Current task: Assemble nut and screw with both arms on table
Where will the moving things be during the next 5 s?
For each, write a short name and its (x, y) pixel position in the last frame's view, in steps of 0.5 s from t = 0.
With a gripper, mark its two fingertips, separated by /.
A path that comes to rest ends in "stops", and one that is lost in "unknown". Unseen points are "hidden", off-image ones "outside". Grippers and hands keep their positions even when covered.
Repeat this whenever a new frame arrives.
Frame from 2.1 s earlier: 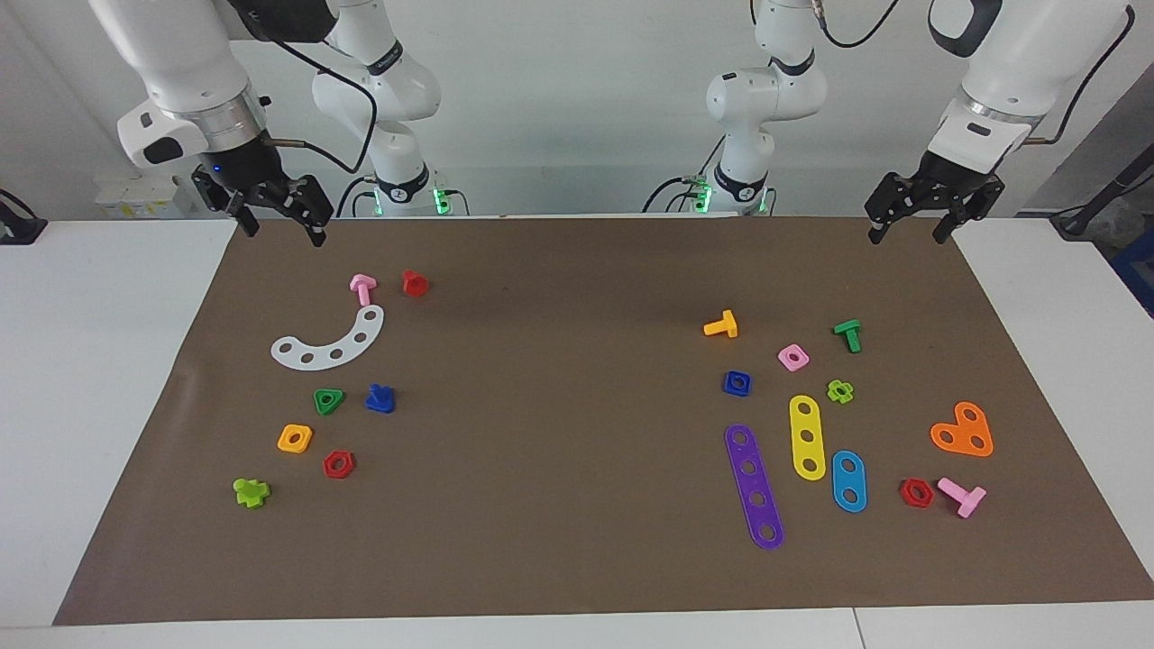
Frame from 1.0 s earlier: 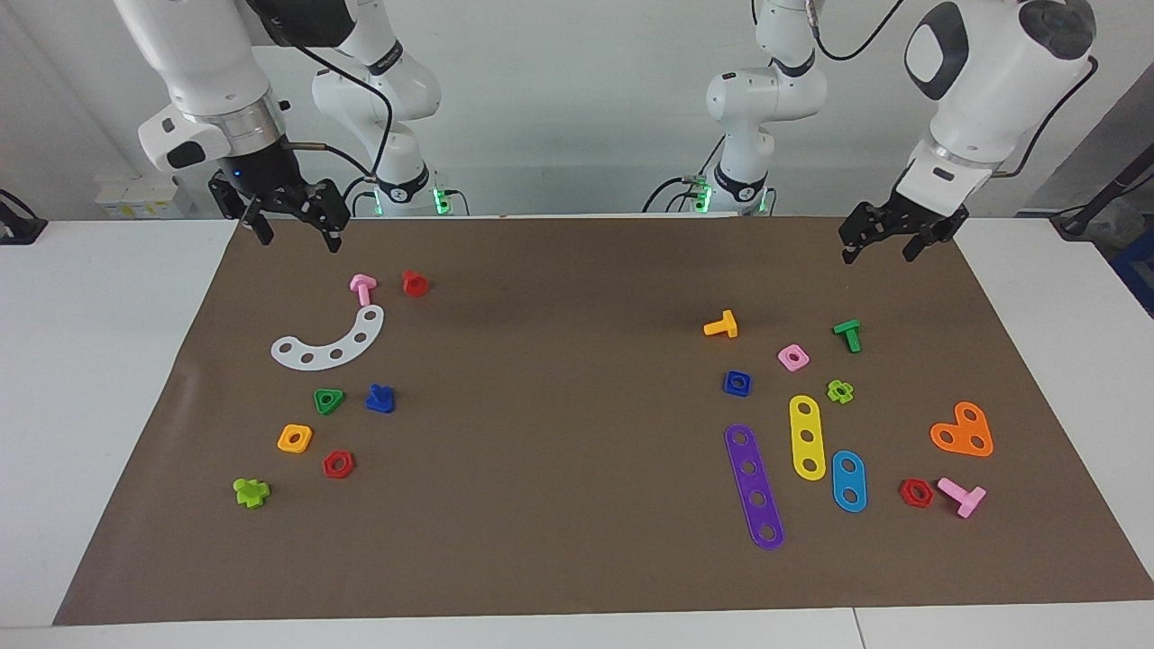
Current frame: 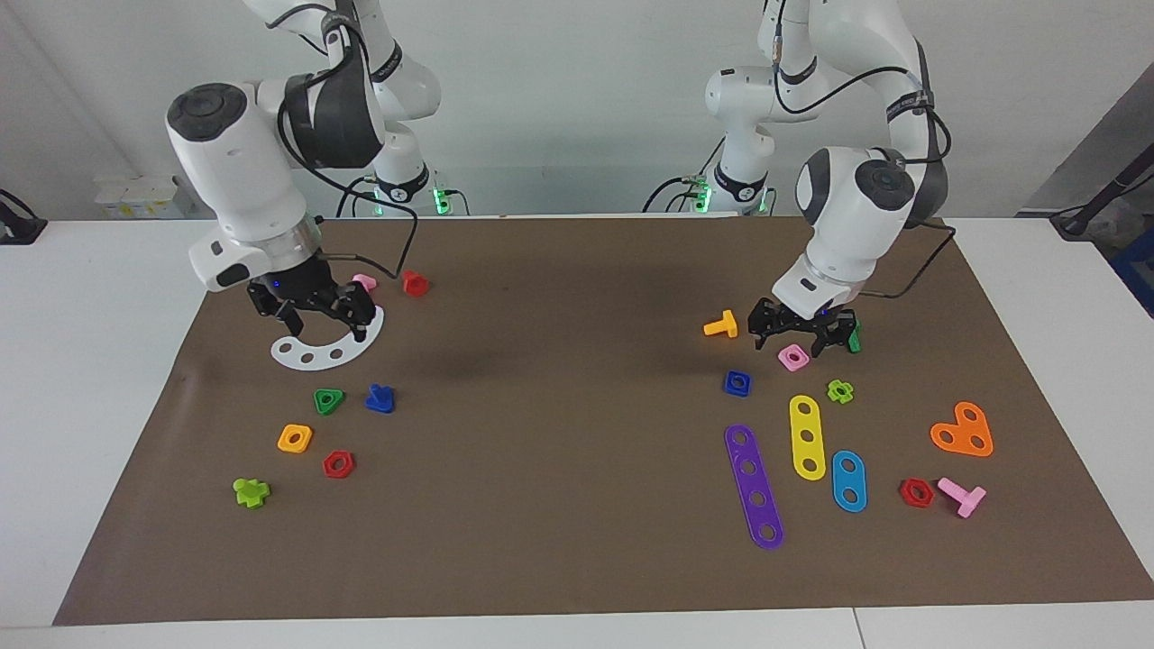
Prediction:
blue screw: (380, 398) (380, 398) (380, 398) (380, 398) (383, 398) (411, 397) (469, 391) (528, 373) (574, 364) stops
blue square nut: (736, 382) (736, 382) (736, 382) (738, 381) (744, 377) (751, 373) (754, 371) (753, 371) (746, 368) (724, 362) (674, 357)
robot's left gripper: (753, 353)/(802, 365) (719, 371)/(763, 385) (721, 378)/(757, 389) (728, 379)/(750, 386) (735, 374)/(759, 379) (739, 370)/(764, 373) (741, 370)/(766, 371) (742, 368)/(767, 369) (732, 366)/(758, 365) (720, 363)/(745, 363) (654, 350)/(679, 349)
robot's right gripper: (314, 369)/(370, 374) (339, 393)/(389, 398) (357, 395)/(401, 398) (365, 396)/(398, 398) (374, 396)/(392, 396) (379, 398)/(390, 398) (466, 387)/(476, 389) (539, 359)/(549, 362) (570, 359)/(579, 362) (552, 359)/(585, 368) (455, 349)/(504, 364)

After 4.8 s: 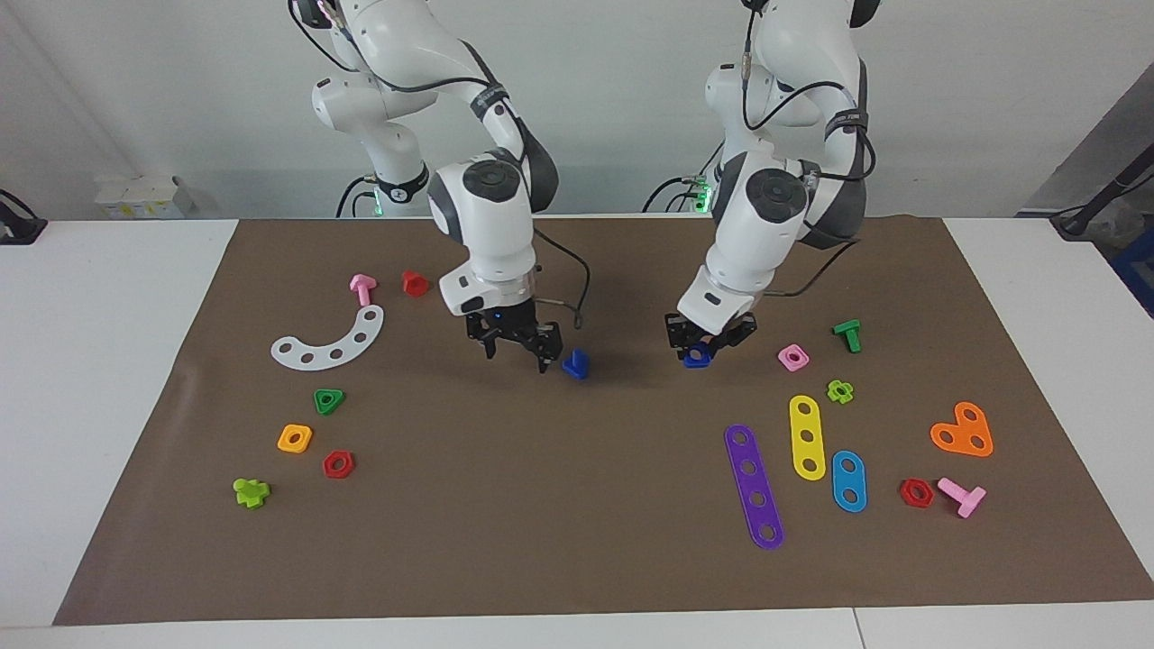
blue square nut: (696, 357) (631, 356) (595, 356) (583, 353) stops
robot's left gripper: (682, 356)/(707, 355) (605, 352)/(629, 350) (578, 359)/(602, 356) (567, 354)/(590, 351) (565, 351)/(587, 347) (565, 352)/(587, 348) (558, 353)/(600, 346) (625, 339)/(675, 328) (759, 317)/(813, 317) (832, 283)/(889, 285) (854, 249)/(915, 250)
robot's right gripper: (493, 357)/(541, 370) (368, 323)/(420, 338) (301, 292)/(357, 302) (260, 270)/(319, 275) (262, 271)/(322, 275) (256, 267)/(319, 275) (252, 253)/(315, 260) (252, 255)/(315, 263) (269, 246)/(333, 253) stops

